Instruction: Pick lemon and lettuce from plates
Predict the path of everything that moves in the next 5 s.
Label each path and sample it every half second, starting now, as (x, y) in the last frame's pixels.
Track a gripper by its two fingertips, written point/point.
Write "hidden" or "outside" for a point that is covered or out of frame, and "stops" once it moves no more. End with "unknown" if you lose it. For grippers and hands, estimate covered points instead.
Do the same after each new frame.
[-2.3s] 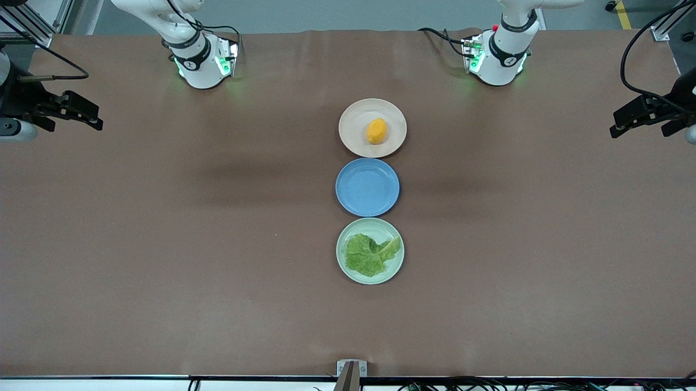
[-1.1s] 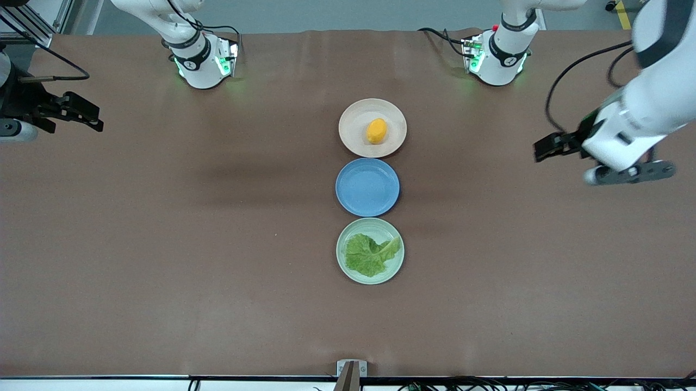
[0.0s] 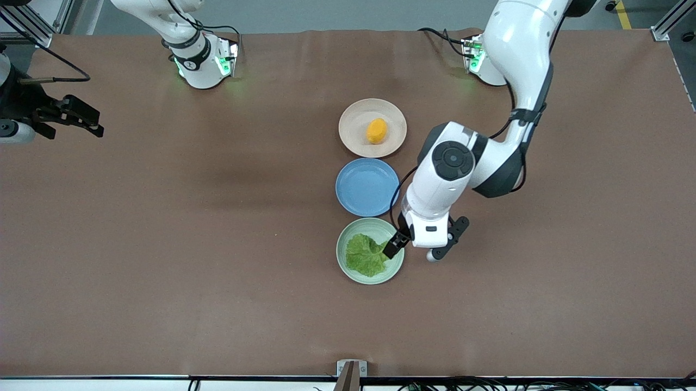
green lettuce leaf: (370, 255) (370, 255) (370, 255) (370, 255) (370, 256) (370, 256) (370, 257) (373, 256) (381, 253) (414, 244) (471, 223)
robot's left gripper: (391, 254)/(412, 232) (371, 277)/(378, 249) (367, 273)/(372, 247) (361, 266)/(367, 241) (362, 262)/(368, 236) (363, 259)/(368, 238) (363, 255)/(366, 244) (364, 252)/(364, 250) (368, 247)/(368, 244) (402, 238)/(403, 236) (464, 212)/(466, 210)
robot's right gripper: (57, 135)/(101, 133) (57, 136)/(101, 134) (60, 136)/(104, 134) (61, 136)/(104, 134) (56, 136)/(100, 133) (68, 151)/(110, 148) (164, 141)/(202, 143) (280, 112)/(314, 120) (338, 107)/(365, 116) (361, 120)/(386, 130) (363, 126)/(387, 136)

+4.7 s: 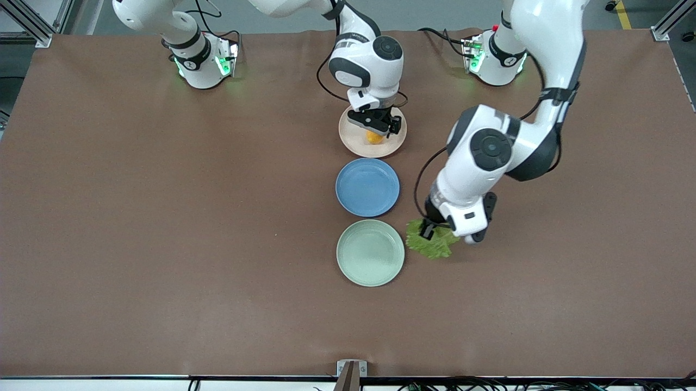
yellow lemon: (376, 130) (376, 130) (376, 131) (367, 136) (334, 147) (282, 167) (231, 187) (211, 195) (205, 195) stops
green lettuce leaf: (432, 239) (485, 217) (506, 210) (508, 207) (501, 210) stops
robot's left gripper: (421, 230)/(422, 228) (479, 207)/(481, 205) (501, 200)/(503, 199) (504, 198)/(506, 196) (505, 209)/(523, 198) (536, 191)/(567, 180) (582, 150)/(620, 145) (601, 137)/(641, 133) (613, 145)/(655, 141) (612, 156)/(655, 152) (613, 155)/(657, 151)
robot's right gripper: (363, 124)/(387, 135) (363, 126)/(387, 136) (368, 130)/(385, 138) (362, 135)/(379, 142) (317, 147)/(338, 153) (239, 189)/(260, 190) (205, 197)/(225, 197) (200, 197)/(219, 196) (195, 198)/(213, 196) (191, 199)/(209, 196) (185, 199)/(212, 195)

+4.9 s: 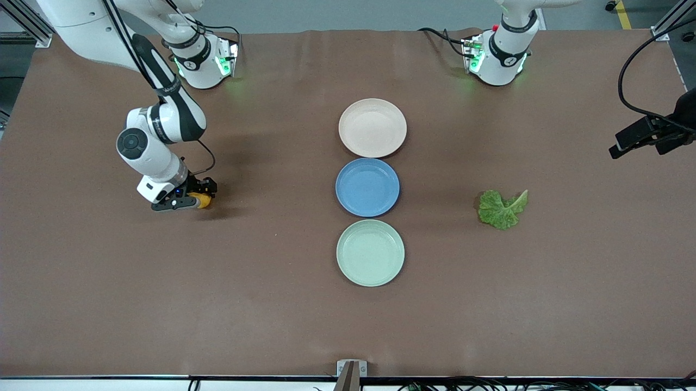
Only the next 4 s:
robot's right gripper: (188, 199)/(211, 195) (157, 202)/(188, 198) (115, 187)/(152, 185) (83, 168)/(125, 166) (80, 166)/(122, 165) (52, 155)/(98, 154) (63, 154)/(105, 153) (65, 144)/(106, 143) (60, 127)/(103, 126)

